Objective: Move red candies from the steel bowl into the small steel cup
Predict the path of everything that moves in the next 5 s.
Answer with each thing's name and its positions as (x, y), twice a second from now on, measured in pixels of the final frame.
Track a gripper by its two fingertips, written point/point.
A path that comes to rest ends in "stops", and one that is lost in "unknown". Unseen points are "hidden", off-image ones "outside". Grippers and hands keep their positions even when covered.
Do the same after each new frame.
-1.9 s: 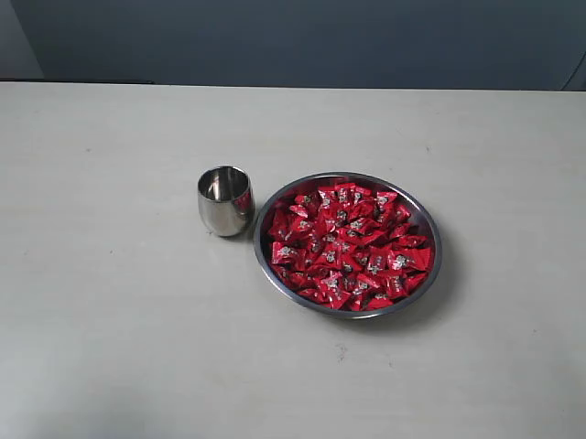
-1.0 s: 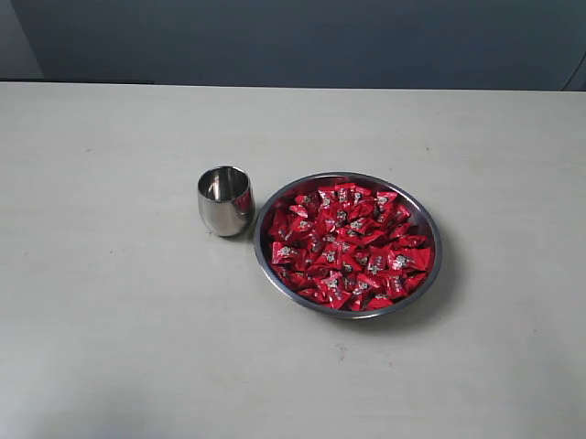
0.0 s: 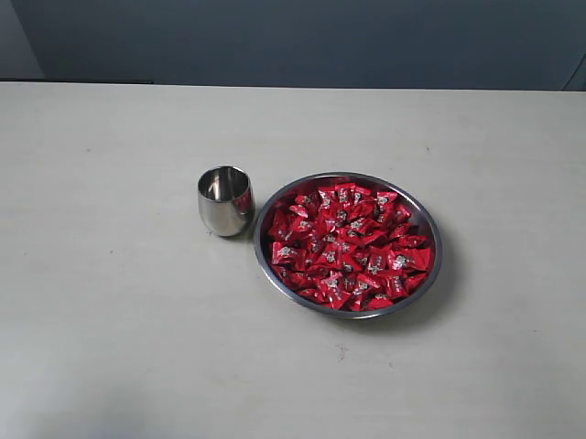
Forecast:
robot's right gripper: outside outside (378, 129)/(378, 129) (356, 178)/(356, 178) (349, 186)/(361, 183) (345, 197)/(375, 193) (346, 211)/(376, 207) (334, 209)/(364, 207) (337, 222)/(364, 220) (342, 203)/(356, 201) (325, 152)/(339, 151)

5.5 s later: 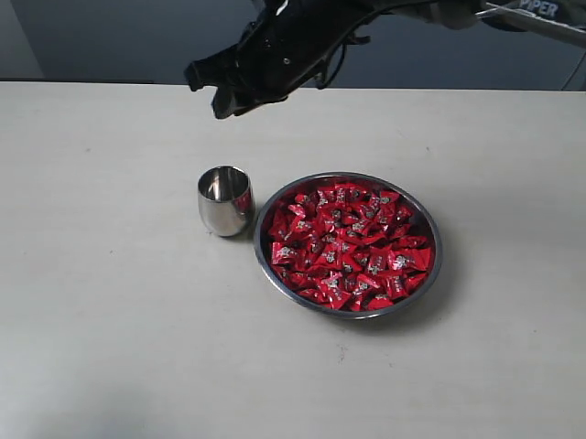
robot's right gripper: (210, 113)/(226, 111) (192, 165)/(207, 162) (204, 188)/(229, 180) (203, 181)/(230, 173) (269, 82)/(298, 72) (368, 139)/(398, 133) (381, 202)/(410, 199) (374, 212)/(402, 211) (370, 219)/(398, 218) (370, 229)/(398, 228) (379, 222)/(391, 221)

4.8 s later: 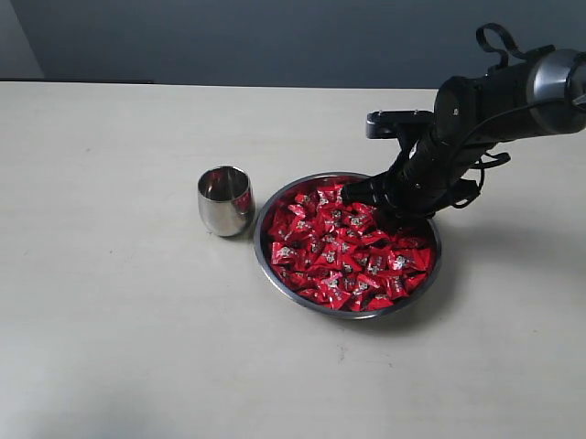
red wrapped candy: hidden (387, 200) (311, 172) (235, 145) (218, 177) hidden hidden hidden hidden hidden hidden
robot's right gripper: (377, 227)/(389, 226) (384, 206)/(396, 206) (329, 158)/(341, 158) (211, 134)/(223, 132) (215, 178)/(226, 173) (210, 184)/(234, 174) (227, 112)/(251, 107) (370, 128)/(394, 125) (361, 227)/(383, 223) (317, 233)/(339, 227) (314, 255)/(334, 248)

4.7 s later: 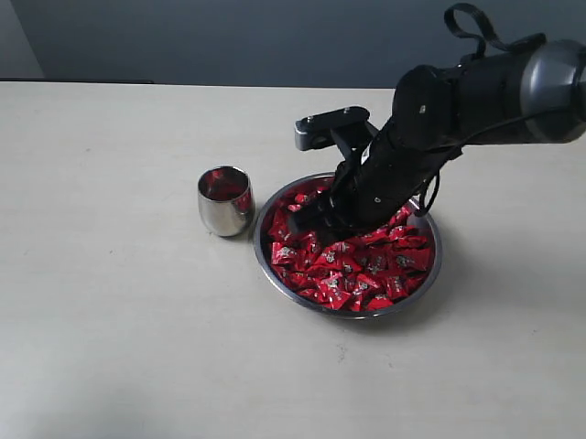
red wrapped candy: (329, 258) (329, 260) (327, 268) (318, 273) (318, 273) (330, 230) (282, 117) (237, 145) (233, 178) (229, 190) hidden
robot's right gripper: (314, 243)/(335, 236) (315, 261)/(336, 253) (303, 270)/(323, 262) (292, 290)/(312, 280) (292, 278)/(304, 272) (316, 237)/(329, 231) (261, 118)/(276, 114) (211, 148)/(225, 145) (209, 184)/(222, 179) (203, 179)/(221, 172) (203, 154)/(224, 146)

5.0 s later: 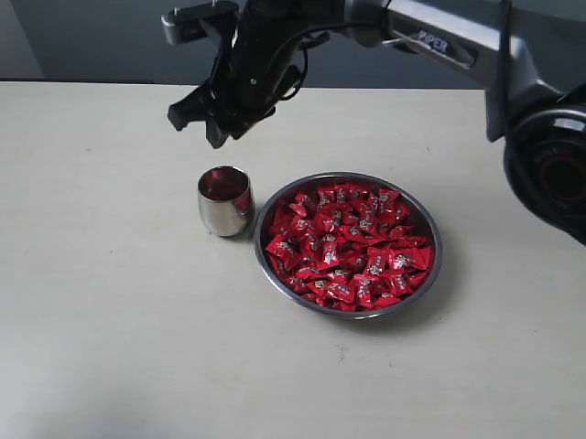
red wrapped candy: (353, 233) (353, 233) (353, 233) (353, 233) (353, 233) (353, 233) (356, 241) (360, 236) (345, 166) (272, 157) (233, 164)
robot's right gripper: (203, 154)/(224, 146) (367, 119)/(392, 116) (355, 188)/(377, 185) (329, 225)/(350, 218) (332, 235)/(353, 228) (326, 238)/(356, 227) (329, 251)/(358, 241) (342, 244)/(353, 240) (323, 175)/(335, 171) (222, 128)/(235, 124) (208, 167)/(220, 163)

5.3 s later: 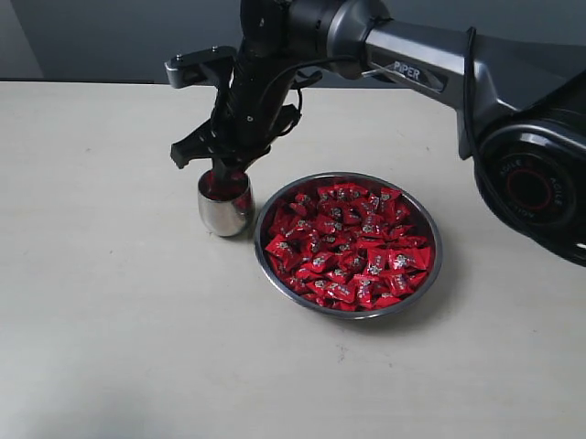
red wrapped candy: (233, 178) (231, 194) stops
robot's right gripper: (210, 184)/(222, 180) (201, 188)/(224, 180) (230, 120)/(251, 113) (360, 152)/(382, 147) (362, 156)/(383, 152) (352, 197)/(373, 196) (358, 206)/(380, 206) (351, 220)/(374, 227) (350, 213)/(372, 220) (357, 219)/(379, 224) (355, 218)/(377, 223)

